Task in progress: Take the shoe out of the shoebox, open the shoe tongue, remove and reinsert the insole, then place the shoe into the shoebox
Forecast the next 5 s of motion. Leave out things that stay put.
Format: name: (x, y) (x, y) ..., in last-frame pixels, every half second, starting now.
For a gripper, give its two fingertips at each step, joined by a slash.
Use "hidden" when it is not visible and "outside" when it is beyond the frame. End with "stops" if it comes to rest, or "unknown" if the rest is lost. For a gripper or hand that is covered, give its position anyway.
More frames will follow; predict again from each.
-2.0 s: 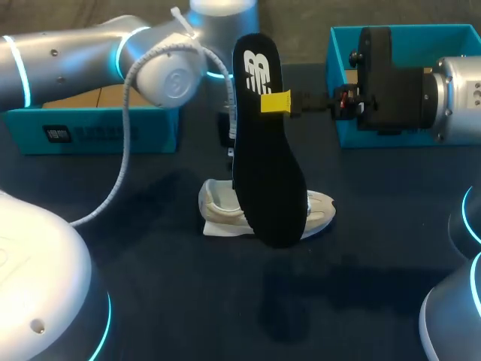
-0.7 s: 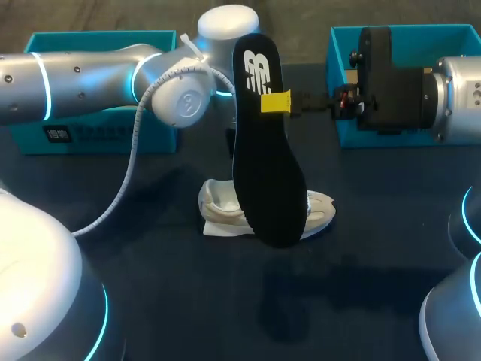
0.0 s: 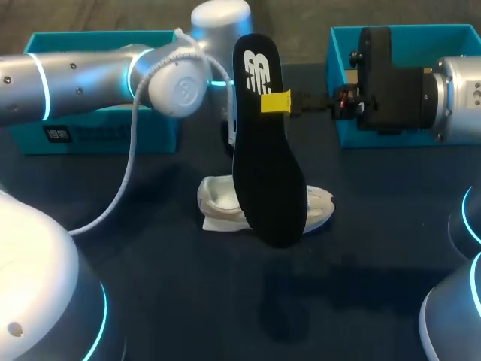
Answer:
white sneaker: (265, 205) (246, 202) (245, 197) (244, 191) (244, 186) (254, 187) (262, 197) (259, 206) stops
robot's left gripper: (253, 192)/(252, 193) (239, 187)/(238, 188) (243, 181)/(242, 181) (237, 180)/(236, 180) (250, 175)/(248, 174) (263, 176)/(262, 176) (275, 186)/(273, 186) (267, 193)/(266, 193) (267, 199)/(266, 198) (287, 193)/(264, 187) (297, 169)/(259, 164)

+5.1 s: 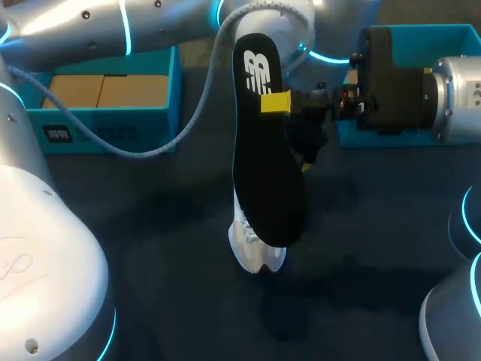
black and blue insole: (268, 145) (298, 131) (328, 117) (358, 103) (351, 90) (343, 78) (330, 72) (311, 70) (293, 68) (283, 74) (281, 76)
robot's left gripper: (296, 169)/(258, 164) (302, 156)/(263, 155) (309, 109)/(268, 120) (312, 74)/(270, 96) (294, 44)/(257, 76) (275, 38)/(252, 78) (274, 48)/(266, 89) (271, 51)/(274, 90) (265, 51)/(268, 87) (268, 62)/(269, 80) (279, 71)/(279, 74)
robot's right gripper: (261, 104)/(261, 104) (270, 88)/(270, 88) (317, 55)/(317, 56) (371, 57)/(371, 58) (397, 54)/(396, 55) (363, 42)/(363, 43) (321, 27)/(320, 28) (282, 29)/(282, 30) (286, 31)/(286, 32) (282, 41)/(282, 42) (279, 44)/(279, 45)

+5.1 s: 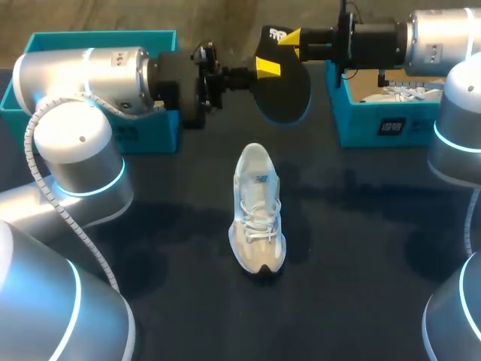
black and blue insole: (281, 76) (274, 73) (267, 75) (260, 78) (256, 80) (253, 83) (250, 84) (250, 83) (250, 78) (254, 99) (253, 98)
robot's left gripper: (279, 72)/(279, 75) (271, 70)/(271, 73) (262, 69)/(262, 72) (255, 75)/(255, 78) (254, 75)/(255, 78) (253, 77)/(253, 80) (248, 78)/(248, 82) (249, 79)/(248, 83) (248, 73)/(248, 76) (252, 86)/(252, 88) (252, 88)/(252, 88)
robot's right gripper: (279, 44)/(279, 45) (292, 33)/(293, 61) (320, 60)/(315, 94) (351, 68)/(346, 102) (354, 68)/(349, 102) (365, 73)/(358, 107) stops

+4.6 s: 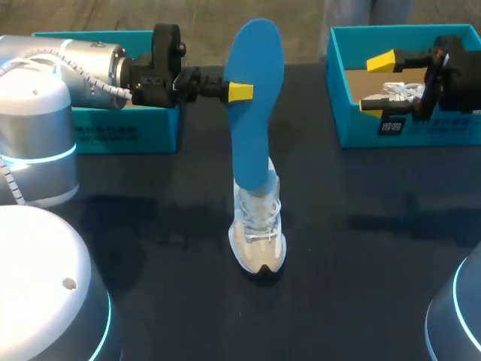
black and blue insole: (254, 102) (252, 98) (255, 102) (257, 110) (257, 115) stops
robot's left gripper: (252, 89)/(252, 90) (252, 87)/(252, 87) (255, 81)/(255, 79) (254, 91)/(254, 88) stops
robot's right gripper: (366, 69)/(360, 104) (366, 69)/(360, 104) (366, 69)/(360, 104) (366, 69)/(360, 104) (344, 60)/(354, 96) (314, 54)/(341, 87) (288, 49)/(327, 77) (263, 41)/(310, 61) (247, 47)/(300, 58) (237, 53)/(293, 56) (231, 51)/(286, 54)

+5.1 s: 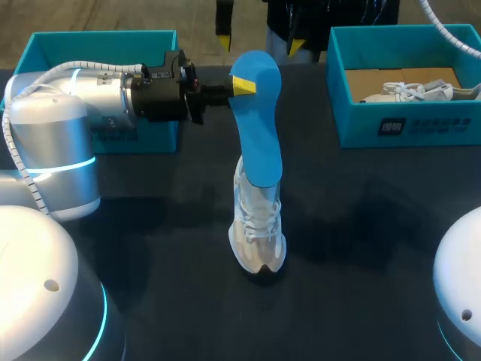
black and blue insole: (258, 116) (258, 116) (258, 116) (258, 116) (258, 116) (258, 116) (258, 116) (257, 116) (253, 104) (257, 84) (258, 80)
robot's left gripper: (255, 91)/(255, 88) (255, 91)/(255, 88) (255, 91)/(255, 88) (255, 91)/(255, 88) (255, 91)/(255, 88) (255, 91)/(255, 88) (255, 91)/(255, 88) (256, 91)/(256, 89) (252, 87)/(252, 87) (257, 79)/(257, 80) (256, 79)/(257, 82)
robot's right gripper: (230, 50)/(285, 53) (249, 48)/(302, 56) (282, 56)/(333, 71) (304, 64)/(347, 85) (319, 76)/(352, 101) (334, 86)/(353, 116) (340, 93)/(346, 125) stops

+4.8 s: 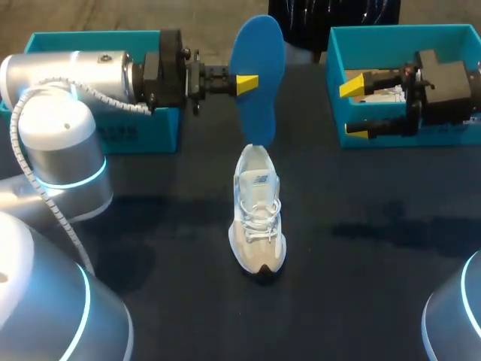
black and blue insole: (258, 77) (258, 84) (258, 91) (261, 92) (270, 88) (276, 90) (282, 91) (287, 91) (288, 90) (289, 91) (288, 94)
robot's left gripper: (257, 77)/(257, 80) (255, 89)/(255, 92) (257, 90)/(257, 94) (260, 94)/(259, 96) (270, 94)/(269, 96) (275, 97)/(274, 99) (281, 98)/(281, 100) (286, 98)/(286, 99) (288, 96)/(287, 98) (288, 97)/(288, 99) (289, 90)/(286, 104)
robot's right gripper: (340, 95)/(345, 127) (340, 94)/(345, 127) (339, 94)/(345, 127) (340, 94)/(345, 127) (335, 93)/(340, 127) (318, 91)/(323, 123) (301, 90)/(306, 121) (298, 99)/(300, 114) (294, 102)/(296, 114) (294, 108)/(294, 110) (293, 109)/(293, 110)

